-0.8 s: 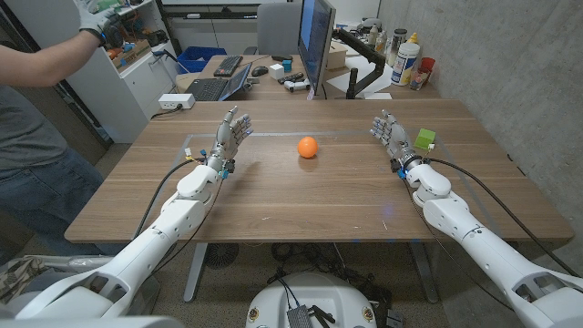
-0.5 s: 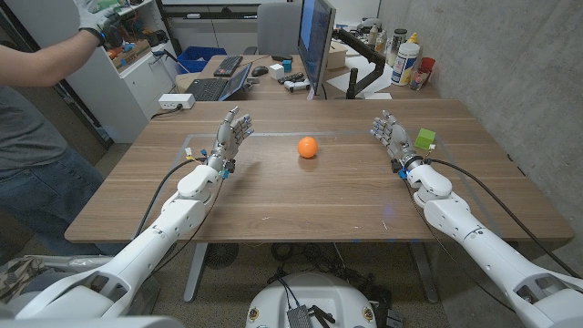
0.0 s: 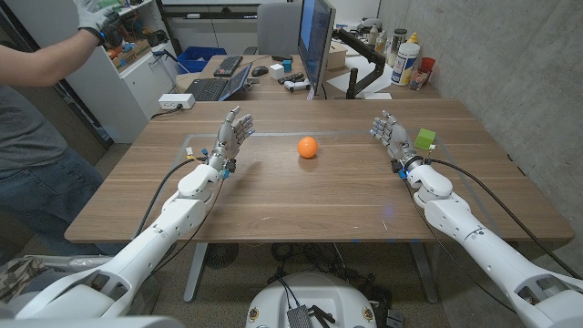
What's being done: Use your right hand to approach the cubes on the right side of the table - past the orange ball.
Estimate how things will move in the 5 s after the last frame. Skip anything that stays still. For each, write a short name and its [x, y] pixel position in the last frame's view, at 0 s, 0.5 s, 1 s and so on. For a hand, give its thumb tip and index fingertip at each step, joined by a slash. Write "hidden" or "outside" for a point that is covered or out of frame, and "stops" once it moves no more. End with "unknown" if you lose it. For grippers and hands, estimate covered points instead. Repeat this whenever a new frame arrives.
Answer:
right robot hand: [383, 111]/[375, 118] [384, 110]/[377, 118] [384, 108]/[378, 114] [384, 106]/[380, 112] [385, 104]/[382, 110] [385, 104]/[386, 109] [385, 105]/[389, 108] [384, 106]/[389, 104] [385, 105]/[393, 101] [388, 106]/[397, 100] [391, 106]/[402, 99]
gloved human hand: [77, 0]/[118, 7] [77, 0]/[117, 5] [79, 0]/[117, 3] [82, 0]/[118, 2] [87, 1]/[120, 1] [93, 1]/[122, 1] [98, 1]/[125, 1] [102, 2]/[128, 0] [105, 0]/[133, 0] [109, 0]/[139, 0] [113, 0]/[145, 0]

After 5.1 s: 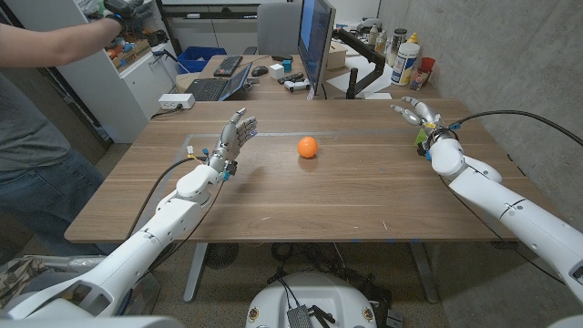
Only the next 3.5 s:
right robot hand: [392, 107]/[403, 98] [396, 109]/[408, 99] [399, 110]/[413, 100] [402, 111]/[417, 102] [404, 113]/[420, 105] [407, 115]/[423, 107] [405, 118]/[423, 110] [403, 121]/[422, 112]
gloved human hand: [114, 0]/[147, 0] [117, 0]/[153, 2] [120, 0]/[158, 5] [124, 1]/[164, 8] [128, 4]/[168, 11] [130, 5]/[170, 13] [132, 8]/[171, 16] [134, 12]/[172, 19]

